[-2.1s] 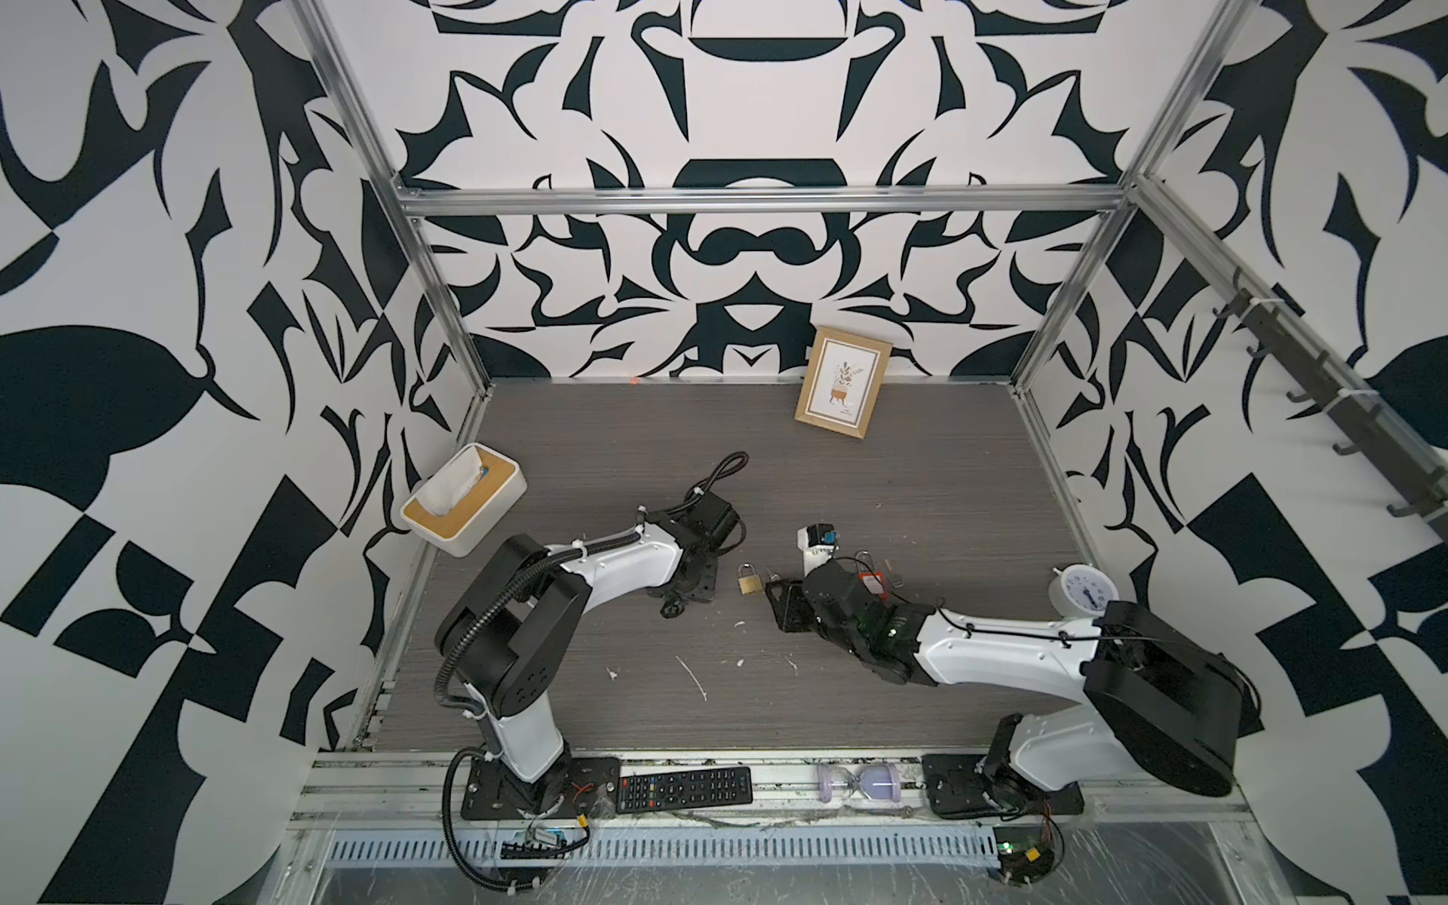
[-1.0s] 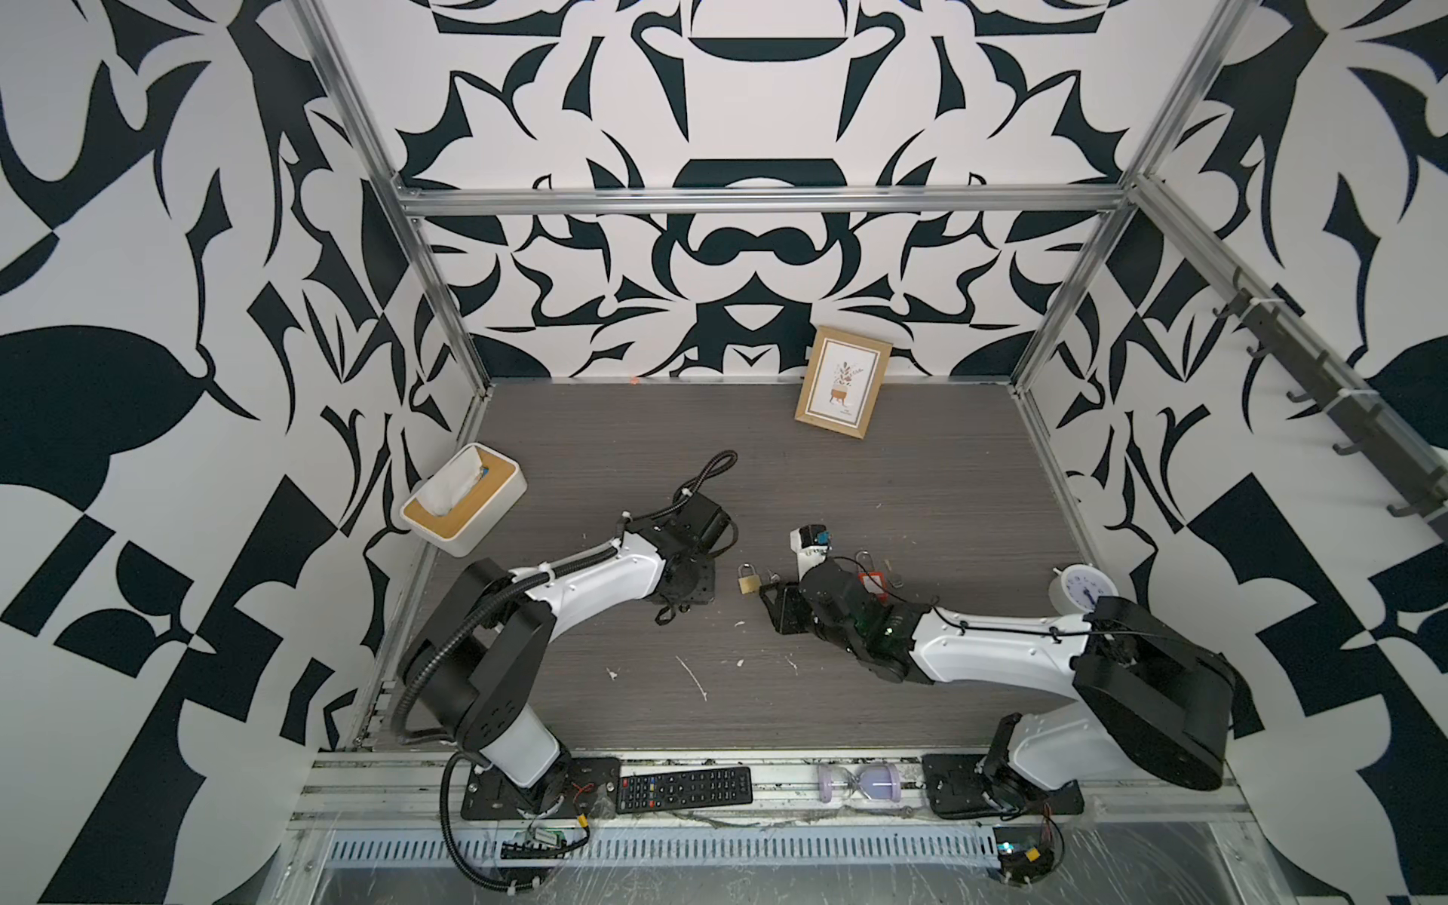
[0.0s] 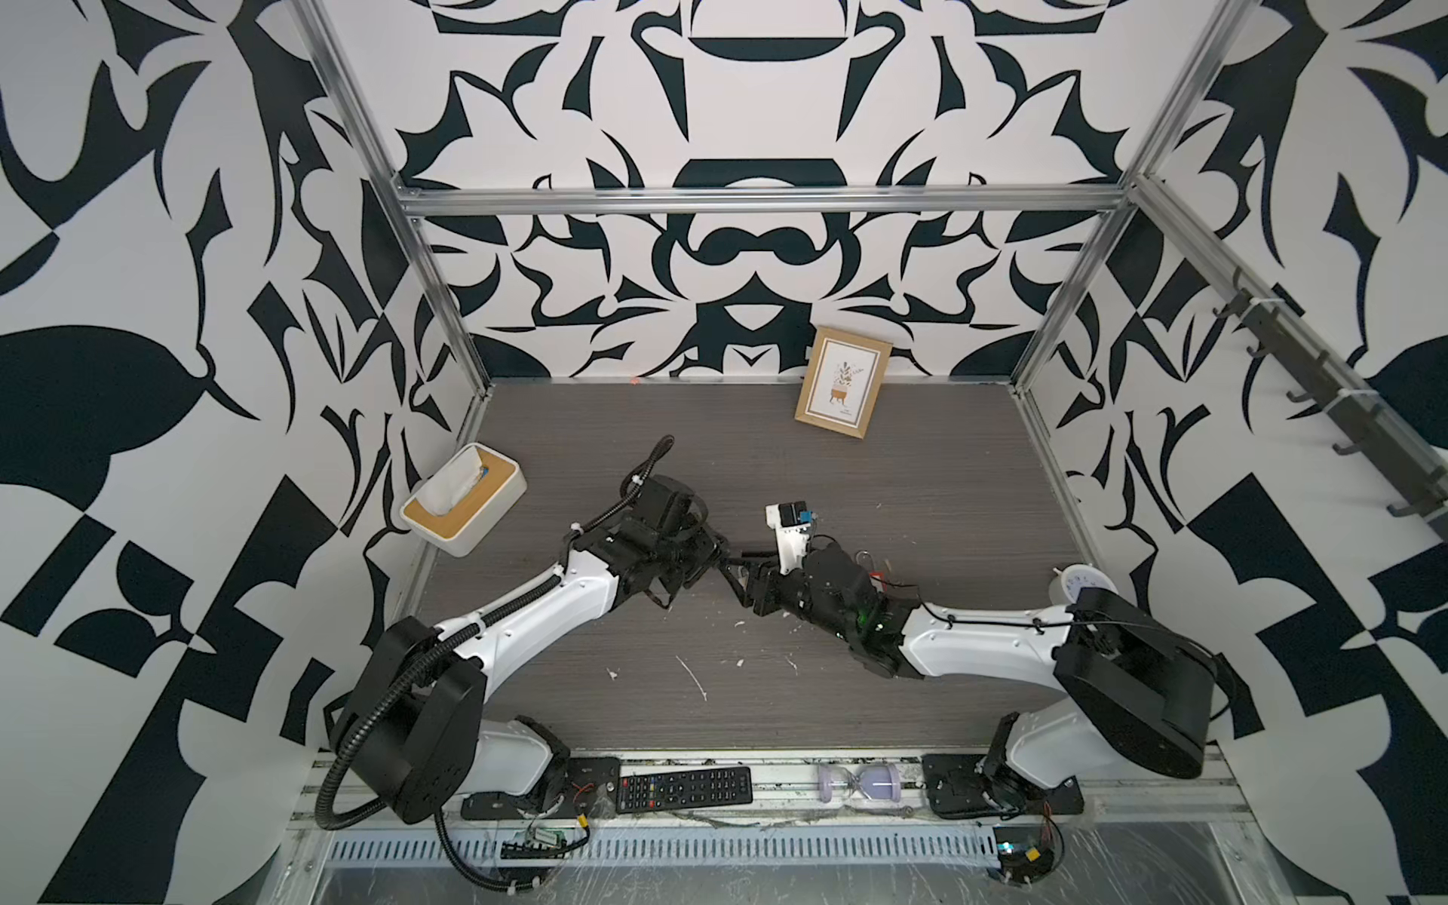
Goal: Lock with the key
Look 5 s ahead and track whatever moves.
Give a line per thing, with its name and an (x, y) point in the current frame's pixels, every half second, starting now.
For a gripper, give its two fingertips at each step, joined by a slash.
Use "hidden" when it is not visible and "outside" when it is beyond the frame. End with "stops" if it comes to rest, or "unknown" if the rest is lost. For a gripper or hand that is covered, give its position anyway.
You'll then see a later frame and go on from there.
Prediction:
blue padlock: hidden hidden hidden hidden (776, 498) (758, 544) (762, 526) stops
robot's left gripper: (712, 560)/(728, 544) (719, 556)/(734, 540) (723, 550)/(737, 533) (724, 542)/(738, 525) (670, 511)/(694, 471) (693, 508)/(710, 491) (720, 531)/(729, 527) (736, 550)/(748, 544) (739, 542)/(751, 537) stops
robot's right gripper: (720, 561)/(742, 555) (719, 555)/(737, 551) (722, 543)/(735, 541) (722, 533)/(728, 533) (775, 502)/(779, 503) (768, 543)/(768, 547) (771, 529)/(772, 532) (768, 516)/(768, 519) (764, 524)/(765, 527) stops

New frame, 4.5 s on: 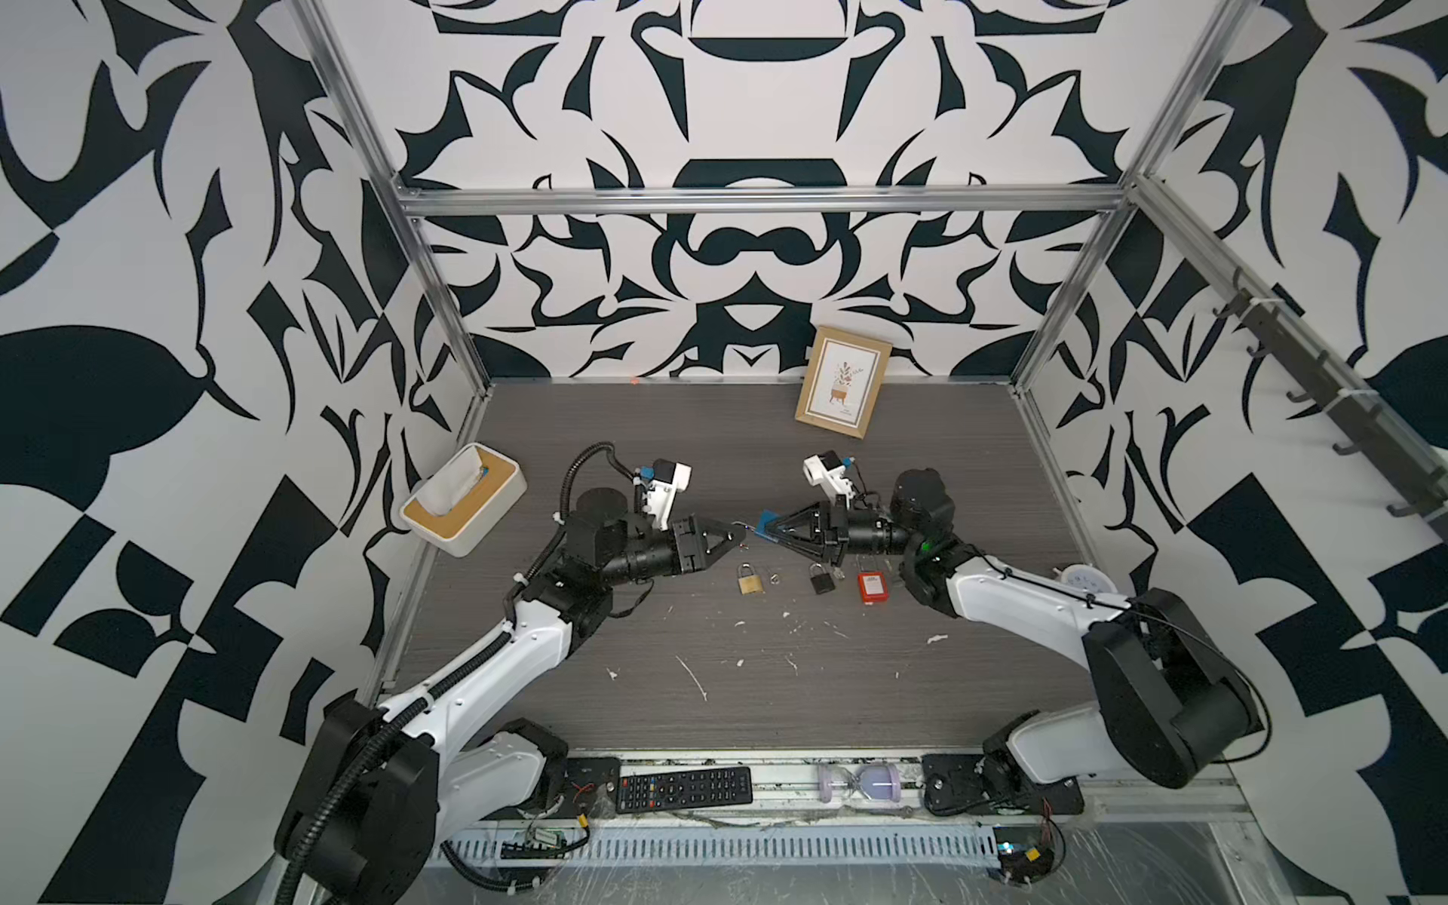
blue padlock: (763, 525) (763, 525) (763, 525) (755, 516) (744, 510) (748, 500) (751, 496) (751, 497) (749, 496) (753, 499) (768, 509)
robot's left gripper: (733, 535)/(744, 532) (736, 531)/(743, 529) (738, 531)/(741, 531) (737, 513)/(739, 512) (725, 503)/(726, 501) (728, 493)/(728, 490) (729, 490)/(730, 487) (731, 494)/(731, 492) (731, 490)/(731, 487) (717, 506)/(726, 482) (677, 516)/(702, 510)
robot's right gripper: (766, 529)/(766, 533) (765, 529)/(765, 533) (764, 528)/(764, 532) (793, 512)/(805, 517) (815, 522)/(827, 511) (786, 531)/(797, 510) (762, 519)/(774, 499) (753, 503)/(763, 489) (752, 502)/(757, 493) (763, 495)/(766, 492) (779, 509)/(780, 510)

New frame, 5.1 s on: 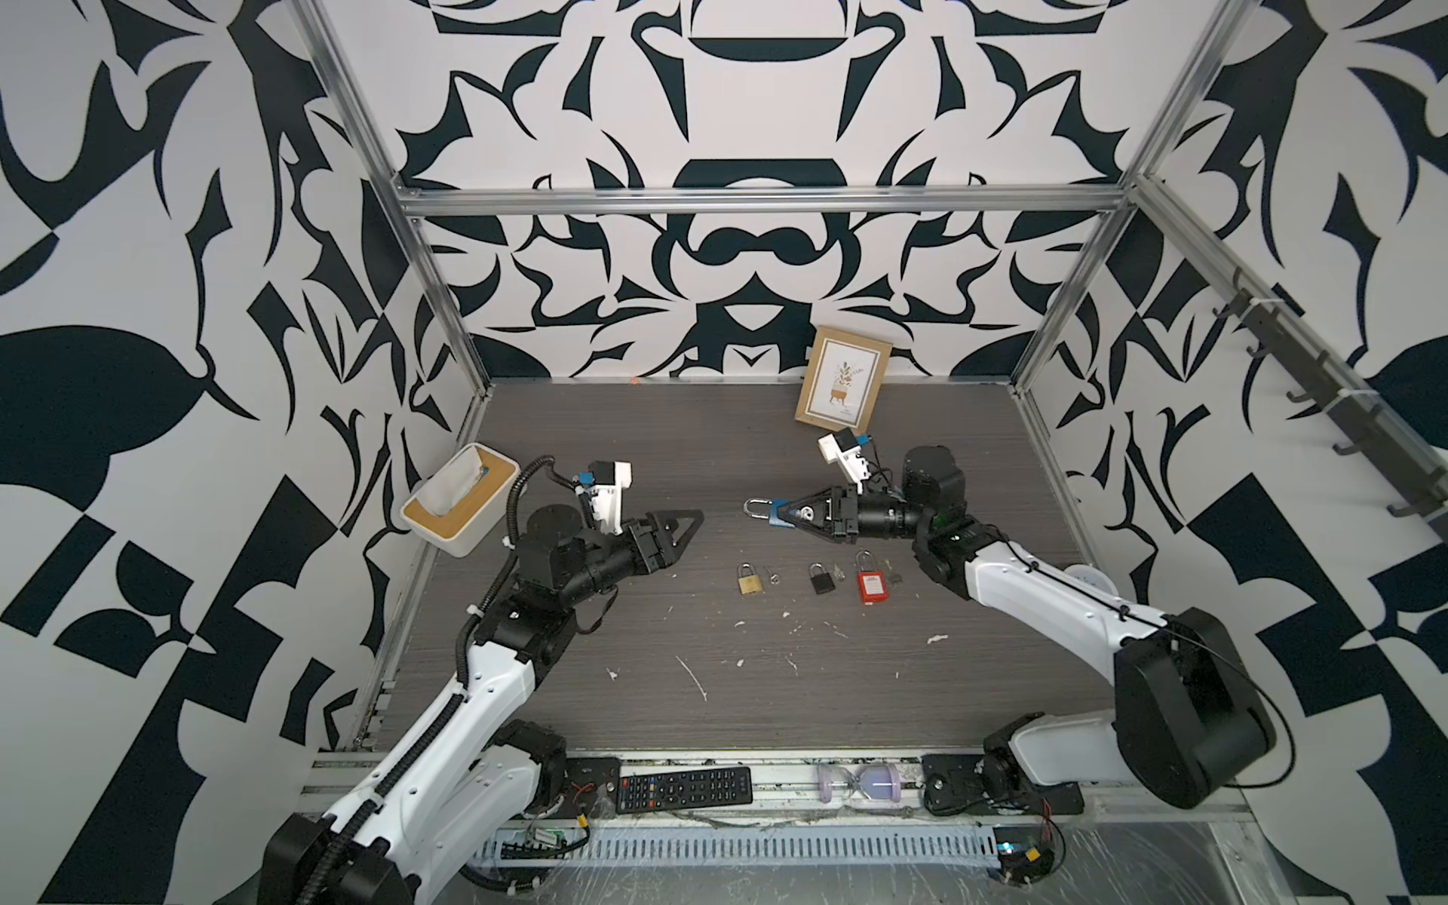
blue padlock: (771, 511) (767, 528) (763, 535) (766, 539) stops
small silver key: (803, 514) (797, 529) (793, 536) (795, 540) stops
robot's left gripper: (677, 522)/(702, 516) (685, 534)/(711, 528) (692, 540)/(713, 539) (710, 540)/(725, 539) (740, 551)/(749, 549) stops
robot's right gripper: (779, 512)/(780, 514) (779, 535)/(779, 537) (768, 530)/(767, 535) (776, 542)/(774, 546) stops

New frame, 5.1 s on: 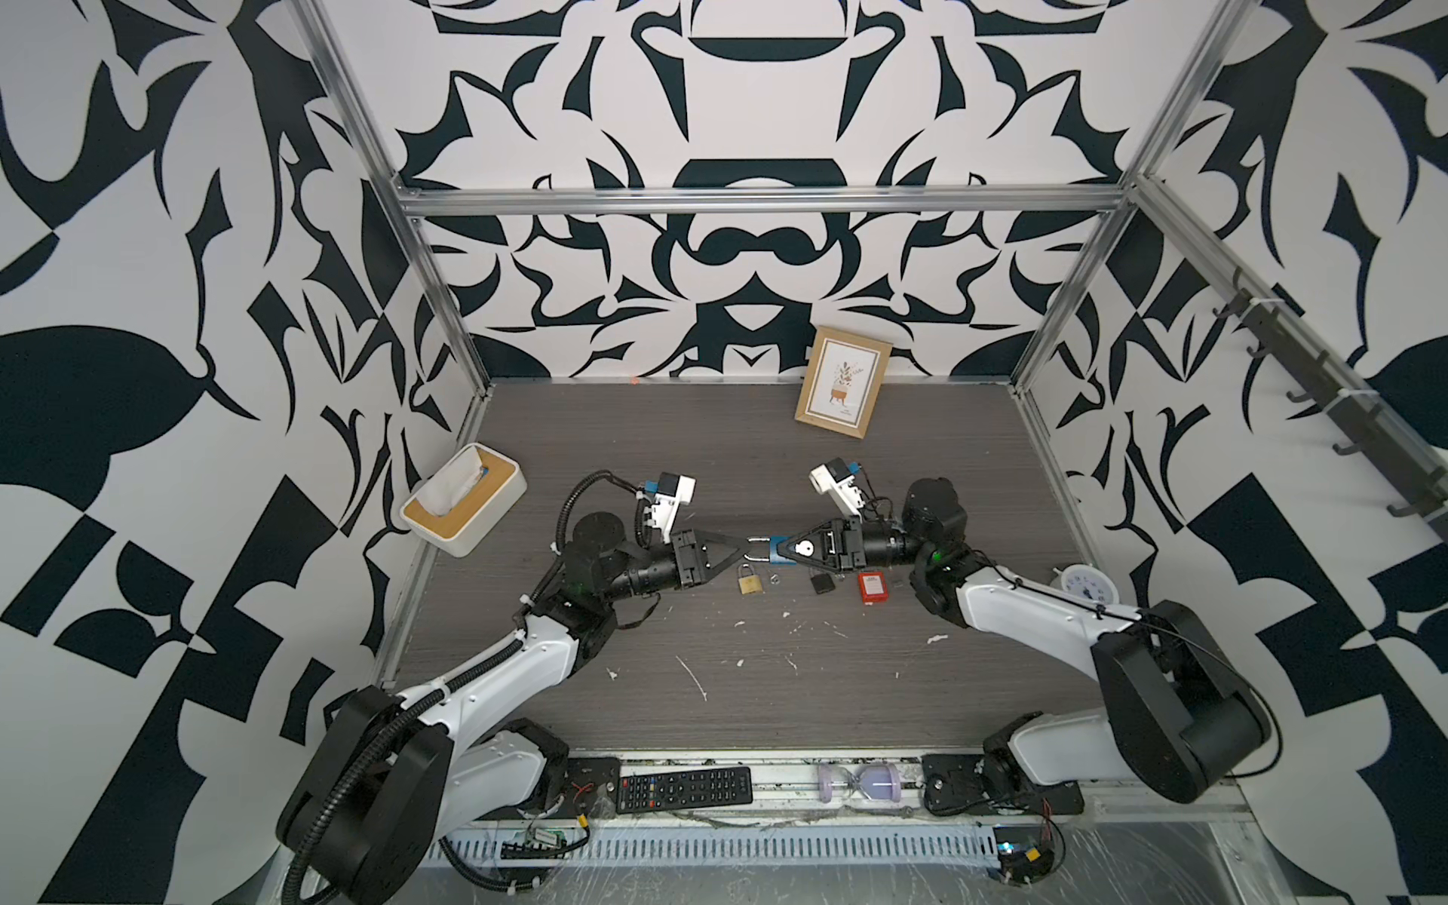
small silver key: (803, 548) (802, 546) (798, 545) (793, 542) (789, 539) (787, 536) (791, 532) (792, 531) (789, 533) stops
robot's left gripper: (749, 547)/(750, 547) (750, 547)/(751, 547) (750, 545)/(751, 545) (750, 543)/(751, 543) (735, 534)/(752, 533) (738, 524)/(752, 525) (756, 523)/(760, 522) (757, 520)/(758, 520) (750, 521)/(751, 520) stops
robot's right gripper: (779, 549)/(778, 550) (777, 549)/(776, 551) (772, 547)/(772, 549) (764, 544)/(765, 545) (755, 553)/(756, 554) (762, 537)/(762, 539) (765, 532)/(765, 534) (767, 530)/(767, 531) (775, 527)/(775, 530) stops

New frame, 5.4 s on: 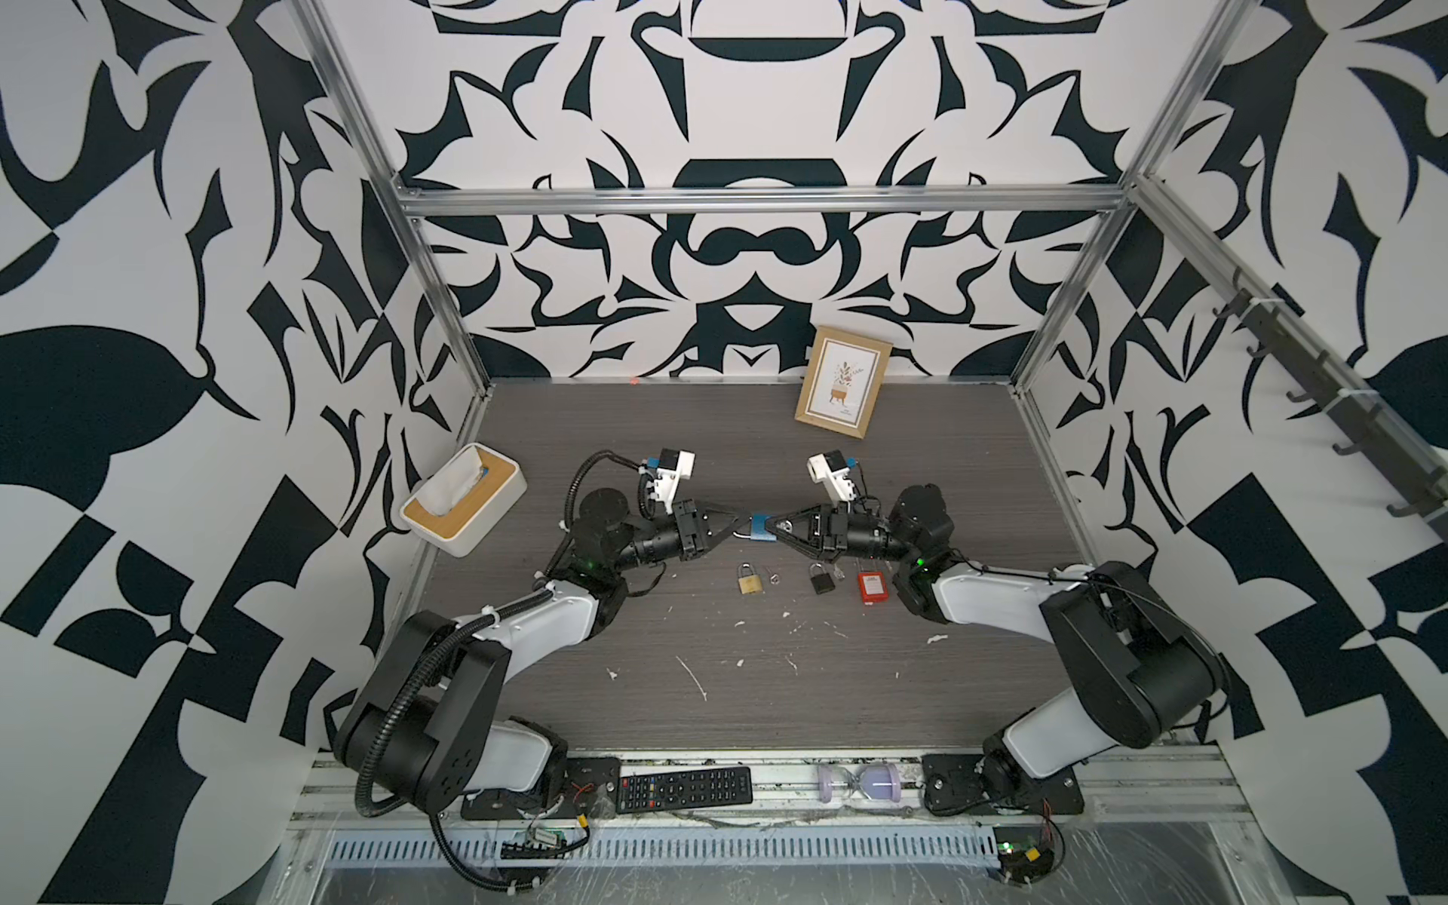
robot's right gripper: (767, 525)/(767, 527) (767, 525)/(767, 527) (767, 524)/(767, 526) (767, 527)/(767, 529) (768, 526)/(767, 529) (778, 522)/(780, 528) (788, 530)/(799, 533) (791, 521)/(799, 524) (790, 517)/(794, 518) (777, 519)/(779, 520) (773, 523)/(775, 523)

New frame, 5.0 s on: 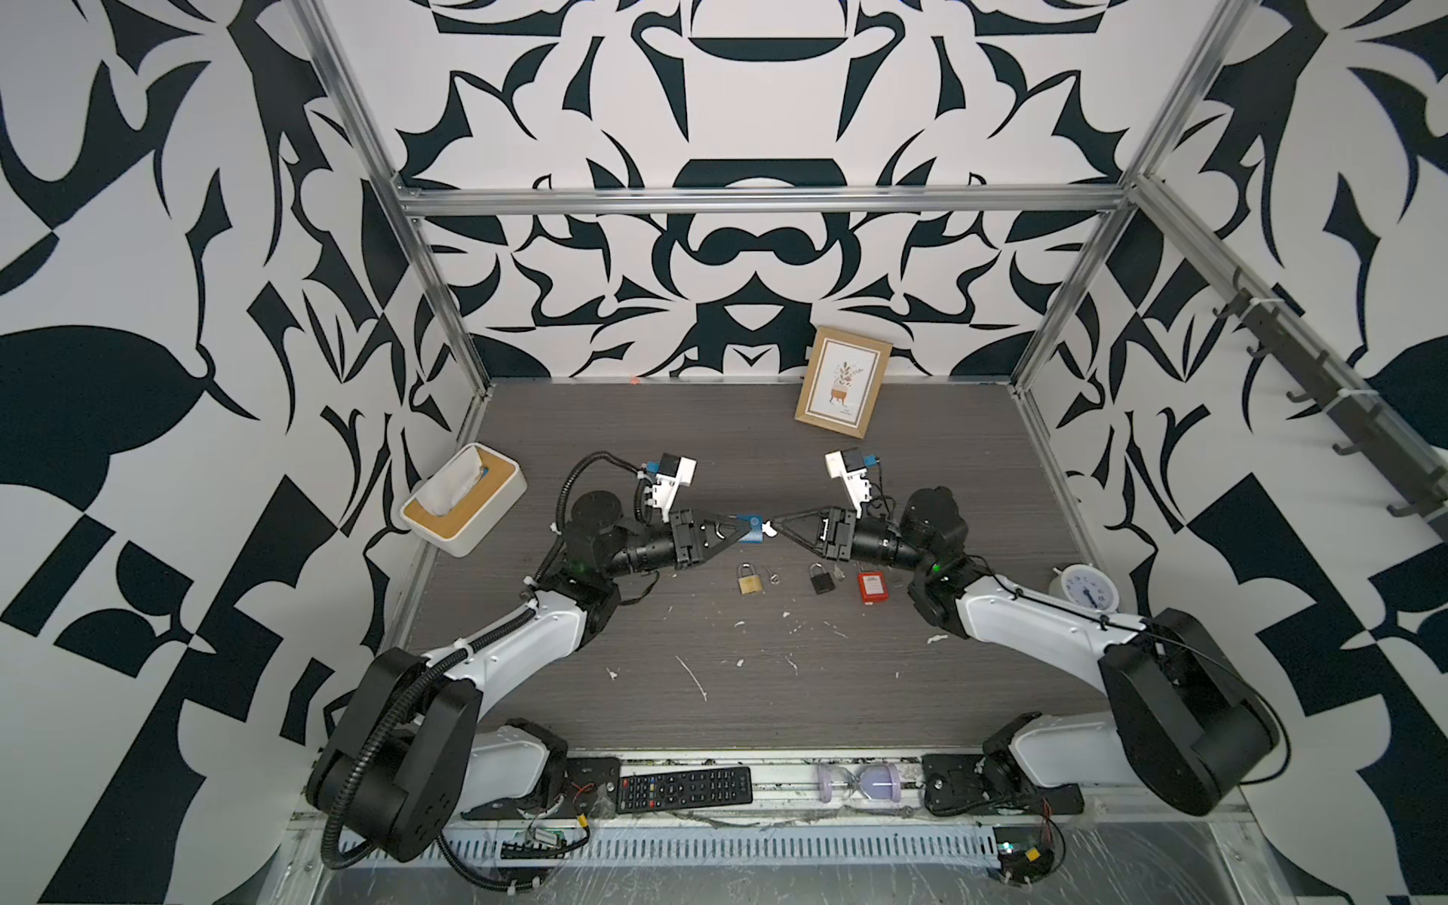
blue padlock: (744, 529) (744, 529) (744, 529) (744, 529) (742, 529) (732, 529) (726, 539) (731, 561) (720, 570) (699, 600) (688, 595)
small silver key: (769, 529) (768, 529) (768, 528) (766, 527) (765, 527) (779, 521) (792, 526) (803, 529) (792, 536) stops
robot's left gripper: (746, 528)/(748, 526) (747, 531)/(749, 529) (747, 532)/(749, 530) (746, 525)/(747, 523) (744, 528)/(744, 525) (736, 527)/(736, 524) (715, 516)/(719, 515) (726, 556)/(733, 555) (719, 568)/(726, 569) (699, 598)/(706, 599) (686, 590)/(694, 592)
robot's right gripper: (773, 523)/(775, 523) (766, 531)/(767, 532) (766, 530)/(767, 531) (765, 524)/(764, 524) (770, 526)/(770, 527) (789, 519)/(789, 519) (811, 523)/(811, 524) (807, 530)/(808, 530) (797, 537)/(798, 537) stops

